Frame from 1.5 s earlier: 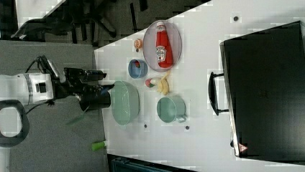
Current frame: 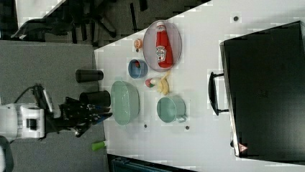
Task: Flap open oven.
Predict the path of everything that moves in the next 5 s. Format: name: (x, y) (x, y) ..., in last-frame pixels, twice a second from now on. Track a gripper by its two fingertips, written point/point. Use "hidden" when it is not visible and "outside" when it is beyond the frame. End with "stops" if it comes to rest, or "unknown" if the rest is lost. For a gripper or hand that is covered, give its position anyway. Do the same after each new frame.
oven door with black handle: (226, 92) (226, 92) (226, 92) (226, 92) (226, 92) (226, 92) (226, 92) (223, 92) (219, 92) (215, 91) (215, 91)
robot gripper: (112, 115)/(110, 109) (148, 109)/(145, 107) (182, 103)/(178, 104) (198, 99)/(194, 101) (214, 96)/(210, 98) (222, 95)/(218, 96) (223, 95)/(218, 96) (220, 95)/(216, 96) (213, 96)/(210, 96) (207, 97)/(205, 97) (207, 97)/(205, 97)

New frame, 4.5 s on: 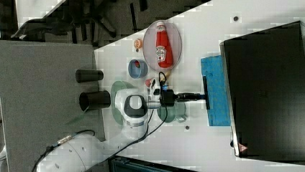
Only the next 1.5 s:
robot gripper: (207, 97)/(205, 97) (207, 97)/(205, 97) (185, 93)/(183, 92) (157, 87)/(155, 84)

